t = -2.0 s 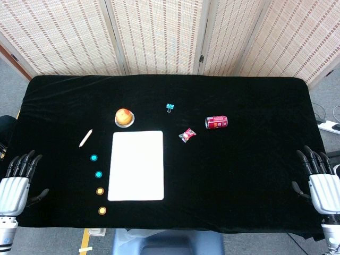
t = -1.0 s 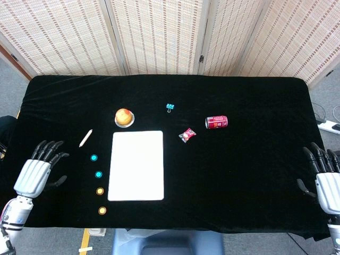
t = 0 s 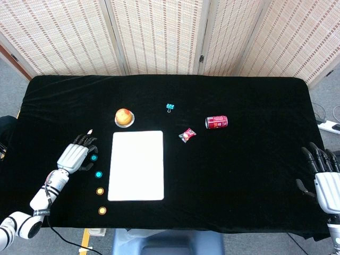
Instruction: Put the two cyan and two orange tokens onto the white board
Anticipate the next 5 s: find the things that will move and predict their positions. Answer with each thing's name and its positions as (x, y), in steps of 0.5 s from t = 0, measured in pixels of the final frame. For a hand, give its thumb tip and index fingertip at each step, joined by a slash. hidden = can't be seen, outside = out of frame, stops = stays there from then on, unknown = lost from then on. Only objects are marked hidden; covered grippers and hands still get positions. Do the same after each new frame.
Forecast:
cyan round token: (94, 158) (94, 158) (94, 158) (94, 158) (96, 157) (111, 154) (120, 157) (122, 158) stops
left robot hand: (92, 164)/(97, 152) (94, 164)/(98, 152) (93, 163)/(96, 154) (93, 162)/(96, 154) (95, 161)/(97, 154) (110, 158)/(113, 150) (118, 162)/(122, 153) (110, 165)/(116, 155) (101, 175)/(106, 165) (98, 179)/(103, 170) (98, 179)/(101, 170)
right robot hand: (297, 180)/(303, 148) (301, 180)/(307, 148) (301, 180)/(307, 148) (301, 180)/(308, 148) (301, 180)/(308, 148) (303, 180)/(310, 148) (303, 181)/(310, 149) (301, 181)/(308, 148) (298, 181)/(304, 148) stops

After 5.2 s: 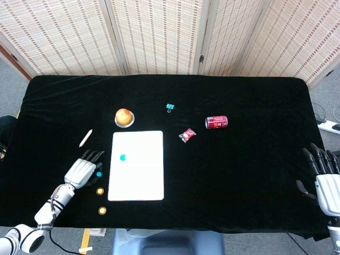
cyan round token: (99, 174) (101, 170) (123, 161) (133, 158) stops
left robot hand: (98, 178)/(101, 170) (100, 174)/(104, 166) (121, 165)/(126, 157) (131, 163)/(135, 155) (131, 163)/(137, 153) (123, 163)/(130, 153) (111, 174)/(117, 164) (100, 189)/(107, 179) (99, 195)/(106, 185) (100, 196)/(106, 187) (99, 196)/(103, 188)
right robot hand: (297, 181)/(304, 149) (299, 181)/(304, 149) (301, 182)/(308, 150) (302, 182)/(309, 150) (303, 182)/(311, 150) (303, 182)/(310, 150) (300, 182)/(307, 150) (296, 182)/(302, 150) stops

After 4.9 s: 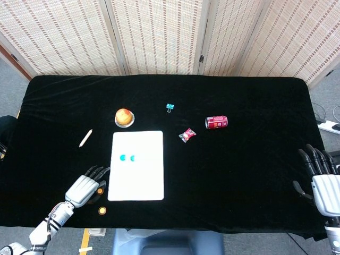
orange round token: (100, 191) (103, 184) (113, 179) (121, 179) stops
orange round token: (102, 211) (102, 211) (102, 211) (102, 211) (102, 211) (102, 211) (102, 211) (102, 211) (102, 211) (102, 210) (105, 204)
left robot hand: (99, 196)/(104, 188) (102, 189)/(107, 180) (112, 184)/(118, 176) (119, 185)/(127, 175) (115, 186)/(124, 174) (103, 196)/(111, 186) (98, 211)/(107, 202) (99, 215)/(107, 206) (99, 216)/(108, 207) (99, 215)/(106, 206) (102, 208)/(109, 200)

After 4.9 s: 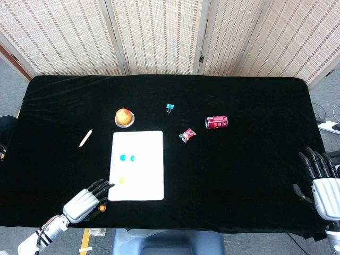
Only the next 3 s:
orange round token: (102, 208) (116, 188) (130, 181) (133, 179) stops
left robot hand: (99, 212)/(106, 205) (113, 191)/(120, 184) (127, 185)/(134, 178) (129, 183)/(137, 175) (128, 181)/(135, 171) (109, 162)/(116, 142) (66, 160)/(65, 137)
right robot hand: (294, 185)/(299, 153) (295, 184)/(301, 152) (297, 185)/(303, 152) (298, 185)/(304, 153) (299, 185)/(305, 153) (300, 183)/(308, 150) (296, 182)/(303, 149)

